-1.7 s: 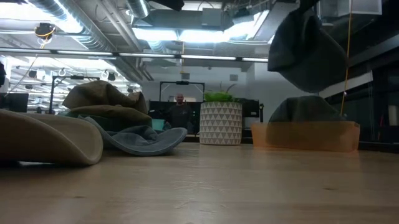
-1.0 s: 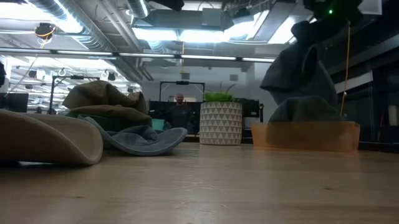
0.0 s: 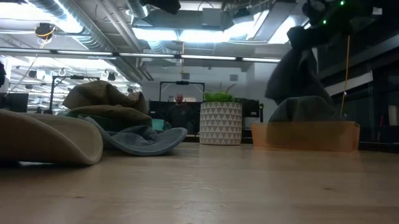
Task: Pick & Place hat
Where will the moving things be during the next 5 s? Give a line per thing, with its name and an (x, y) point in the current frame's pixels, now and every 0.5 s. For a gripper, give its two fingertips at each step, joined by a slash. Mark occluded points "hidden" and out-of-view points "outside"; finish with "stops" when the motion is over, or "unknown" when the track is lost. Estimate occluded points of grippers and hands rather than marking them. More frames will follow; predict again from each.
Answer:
dark gray cap: (299, 85) (296, 91) (295, 100) (297, 101) (302, 109) (304, 107) stops
robot's left gripper: (176, 13)/(178, 8) (176, 13)/(178, 8) (176, 13)/(178, 8) (176, 13)/(178, 8) (176, 13)/(178, 8) (166, 11)/(168, 6) outside outside outside (34, 70)/(15, 60) (26, 119)/(8, 114)
robot's right gripper: (302, 49)/(302, 49) (302, 64)/(302, 64) (309, 76)/(309, 76) (307, 82)/(307, 82) (319, 98)/(321, 99) (319, 90)/(330, 99) (312, 53)/(322, 65) (286, 15)/(292, 34) (281, 26)/(286, 47) (285, 34)/(290, 55) (278, 38)/(285, 59)

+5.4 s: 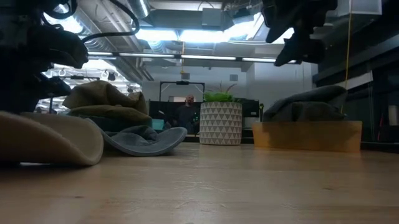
tan cap: (37, 139) (57, 113) (103, 92) (124, 82) (122, 74) (147, 45) (154, 25) (162, 6) (162, 6) (162, 8) (162, 10)
blue-gray cap: (131, 138) (132, 138) (149, 134) (163, 133) (166, 137) stops
robot's left gripper: (20, 131)/(12, 129) (67, 83)/(66, 82) (129, 57)/(128, 57) (152, 43)/(152, 43) (152, 44)/(152, 43) (135, 6)/outside (114, 3)/outside outside outside outside (185, 10)/(185, 9)
robot's right gripper: (268, 44)/(276, 66) (237, 15)/(240, 41) outside/(220, 22) (204, 20)/(210, 43) (206, 33)/(206, 34) (219, 16)/(219, 17) outside outside outside outside outside

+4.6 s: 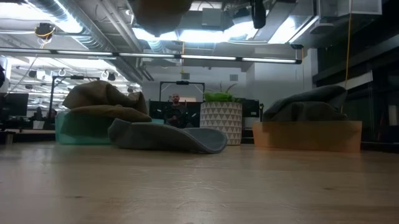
robot's left gripper: (181, 1)/outside (183, 7)/(183, 5) outside (181, 7)/outside (173, 2)/outside outside outside (145, 8)/outside (160, 2)/outside outside outside

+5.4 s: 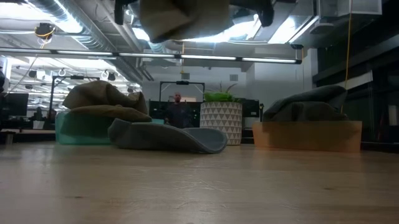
tan cap: (184, 12) (129, 32) (117, 41) (141, 29) (157, 26) (177, 28) (183, 25) (174, 28) (149, 36) (122, 45) (117, 51)
robot's left gripper: outside outside (132, 7)/(132, 7) outside outside outside outside outside outside (136, 14)/(136, 14) (118, 22)/(118, 22)
robot's right gripper: outside/(229, 2) outside/(230, 7) outside/(230, 8) outside/(230, 8) outside (207, 5)/(214, 14) (207, 22)/(217, 24) (224, 5)/(229, 6) (221, 2)/(223, 4) outside outside

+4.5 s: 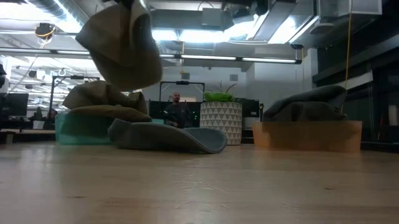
tan cap: (122, 45) (117, 51) (112, 56) (108, 67) (105, 79) (103, 89) (109, 87) (109, 86) (108, 86) (108, 87) (106, 92)
robot's left gripper: (136, 14)/(136, 14) (118, 22)/(118, 22) (116, 30)/(117, 30) (109, 40)/(109, 40) (107, 64)/(107, 64) (113, 73)/(113, 73) (115, 73)/(116, 73) (111, 76)/(117, 73) (106, 50)/(112, 44) (108, 82)/(108, 82) (106, 101)/(106, 101)
robot's right gripper: outside outside outside outside outside outside outside/(224, 2) outside/(223, 0) outside/(223, 1) outside/(224, 3) outside/(225, 8)

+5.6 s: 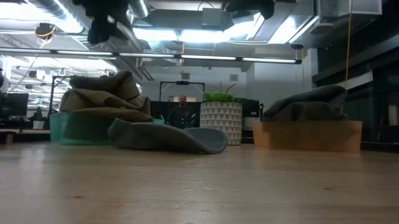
blue-gray cap: (166, 137) (166, 137) (166, 137) (166, 137) (166, 137) (166, 137) (166, 137) (166, 123) (167, 108) (166, 82) (165, 58)
robot's left gripper: (128, 41)/(131, 32) (119, 4)/outside outside outside outside (115, 54)/(100, 54) (139, 102)/(129, 109) (143, 128)/(137, 133) (150, 120)/(149, 120) (154, 47)/(154, 46) (140, 25)/(140, 24)
robot's right gripper: outside/(227, 10) outside outside outside outside/(183, 15) (193, 30)/(200, 44) (196, 36)/(203, 50) (239, 40)/(244, 52) (241, 50)/(246, 58) (228, 37)/(231, 47) (212, 26)/(217, 41)

